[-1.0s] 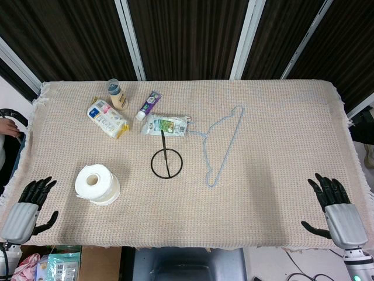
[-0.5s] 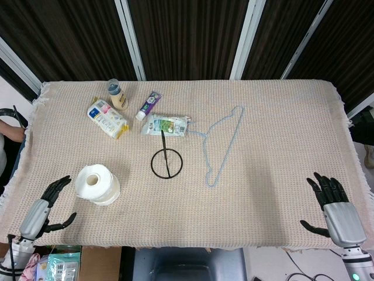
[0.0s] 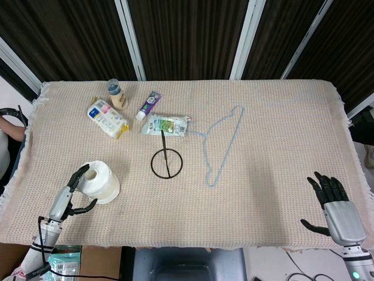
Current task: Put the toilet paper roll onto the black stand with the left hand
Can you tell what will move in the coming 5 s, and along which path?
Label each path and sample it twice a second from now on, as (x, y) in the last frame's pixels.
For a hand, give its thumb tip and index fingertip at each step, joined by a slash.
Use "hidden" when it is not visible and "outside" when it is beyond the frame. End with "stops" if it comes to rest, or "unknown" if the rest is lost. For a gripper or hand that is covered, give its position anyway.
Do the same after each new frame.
white toilet paper roll: (98, 182) (96, 179) (94, 176) (89, 168) (106, 136) (154, 116) (163, 121) (167, 127) (169, 133) (161, 166) (163, 159)
left robot hand: (96, 199)/(89, 167) (95, 192)/(86, 163) (92, 186)/(88, 167) (87, 180)/(82, 162) (103, 155)/(96, 132) (156, 135)/(155, 109) (169, 138)/(170, 115) (172, 141)/(174, 120) (174, 147)/(177, 127) (171, 148)/(176, 115) (120, 184)/(122, 153)
right robot hand: (301, 220)/(307, 177) (301, 221)/(307, 178) (302, 221)/(308, 178) (303, 222)/(310, 178) (307, 220)/(317, 176) (315, 217)/(327, 172) (319, 217)/(334, 171) (322, 216)/(338, 170) (324, 217)/(341, 171) (324, 217)/(342, 171) (318, 219)/(333, 173)

